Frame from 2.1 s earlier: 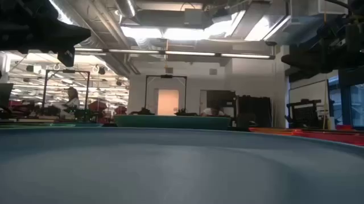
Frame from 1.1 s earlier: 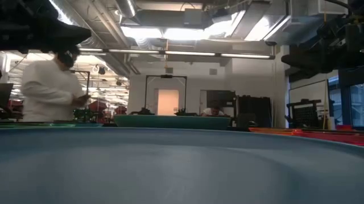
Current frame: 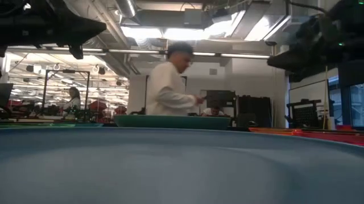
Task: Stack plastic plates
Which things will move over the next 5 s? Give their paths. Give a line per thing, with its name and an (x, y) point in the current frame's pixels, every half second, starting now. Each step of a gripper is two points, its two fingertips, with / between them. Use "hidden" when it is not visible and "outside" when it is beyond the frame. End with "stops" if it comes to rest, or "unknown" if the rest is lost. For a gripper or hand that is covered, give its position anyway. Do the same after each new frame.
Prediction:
dark teal plate: (172, 123) (172, 123) (172, 123) (174, 122) (179, 121) (184, 120) (183, 87) (185, 46) (185, 85) (182, 97) (180, 110)
left gripper: (106, 24)/(105, 29) (111, 29)/(110, 33) (111, 31)/(111, 35) (112, 34)/(111, 38) (112, 35)/(111, 39) (112, 35)/(111, 39) (112, 36)/(111, 40) (112, 36)/(111, 40) outside outside (112, 37)/(111, 41)
right gripper: (267, 61)/(269, 64) (238, 75)/(240, 78) (218, 96)/(221, 97) (214, 111)/(218, 113) (213, 112)/(218, 115) (212, 113)/(217, 117) (209, 87)/(214, 91) (225, 37)/(230, 41) outside outside (208, 96)/(219, 96)

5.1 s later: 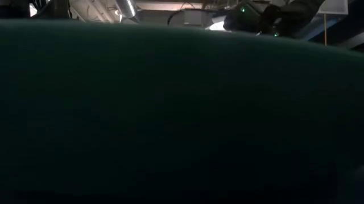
large blue plate: (182, 167) (182, 167) (182, 167) (185, 169) (198, 154) (200, 139) (193, 135) stops
dark teal plate: (179, 112) (179, 112) (179, 112) (169, 114) (171, 112) (197, 118) (198, 122) (191, 122) stops
right gripper: (208, 96)/(219, 96) (250, 74)/(262, 74) outside (347, 156)/(341, 142) (321, 154)/(312, 140) (267, 147)/(261, 134) (233, 141)/(229, 130) (220, 97)/(215, 90) (217, 88)/(211, 83) (216, 118)/(209, 111) (209, 127)/(204, 120)

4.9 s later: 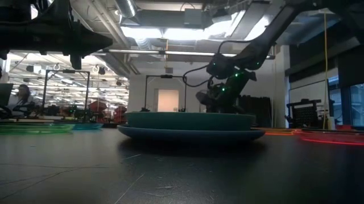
pale mint plate: hidden hidden hidden (193, 82) (196, 99) (199, 113) hidden hidden hidden hidden hidden
left gripper: (113, 40)/(112, 44) (113, 40)/(112, 44) (113, 40)/(112, 44) (113, 40)/(112, 44) (113, 42)/(112, 46) (112, 43)/(111, 47) (104, 37)/(105, 39) (96, 32)/(98, 31) outside outside outside
right gripper: (209, 127)/(204, 119) (208, 127)/(206, 124) (208, 101)/(209, 99) (209, 79)/(211, 78) (203, 97)/(206, 98) (202, 107)/(206, 109) (229, 70)/(233, 70) (257, 34)/(260, 31) (260, 23)/(260, 17) (244, 37)/(241, 30) (232, 54)/(229, 49)

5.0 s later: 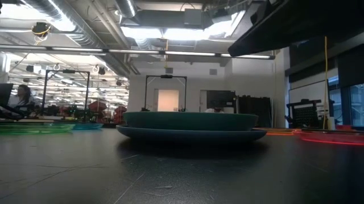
opaque magenta plate: hidden (23, 123) (62, 77) (144, 51) (179, 61) (179, 94) (183, 112) stops
left gripper: outside outside outside (122, 10)/(125, 7) (176, 37)/(177, 34) (184, 71)/(186, 68) (183, 78)/(187, 74) (117, 77)/(122, 73) (54, 86)/(62, 83) (25, 124)/(35, 118) (26, 133)/(30, 128)

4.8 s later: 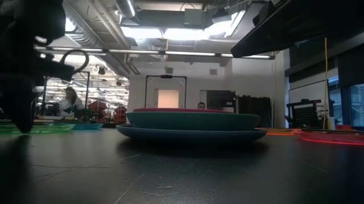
translucent green plate: (34, 129) (36, 128) (61, 117) (94, 97) (151, 65) (173, 87) hidden hidden hidden hidden hidden
left gripper: (24, 132)/(30, 126) (27, 135)/(30, 131) (56, 115)/(58, 111) (94, 83)/(96, 80) (145, 47)/(148, 44) (167, 76)/(170, 73) (169, 72)/(172, 68) (169, 56)/(172, 52) (172, 41)/(175, 31) (177, 33)/(180, 21) (178, 32)/(181, 20)
right gripper: (235, 57)/(231, 51) (234, 57)/(230, 51) (234, 57)/(230, 51) (234, 57)/(230, 51) (234, 57)/(230, 51) (234, 57)/(230, 51) (244, 48)/(240, 42) (288, 67)/(282, 61) (352, 133)/(341, 125) (343, 143)/(334, 133) (334, 140)/(329, 134)

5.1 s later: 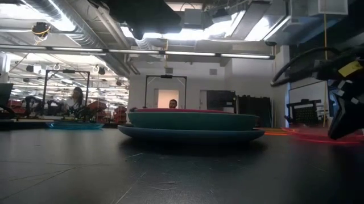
translucent pink plate: (326, 135) (309, 130) (267, 99) (218, 97) (199, 104) (192, 112) hidden hidden hidden hidden hidden
translucent orange plate: hidden hidden hidden hidden hidden hidden hidden hidden hidden (354, 121) (340, 129)
right gripper: (333, 139)/(329, 135) (320, 125)/(317, 121) (282, 78)/(278, 75) (233, 81)/(229, 77) (209, 96)/(206, 91) (216, 82)/(212, 77) (303, 34)/(301, 29) outside outside outside outside

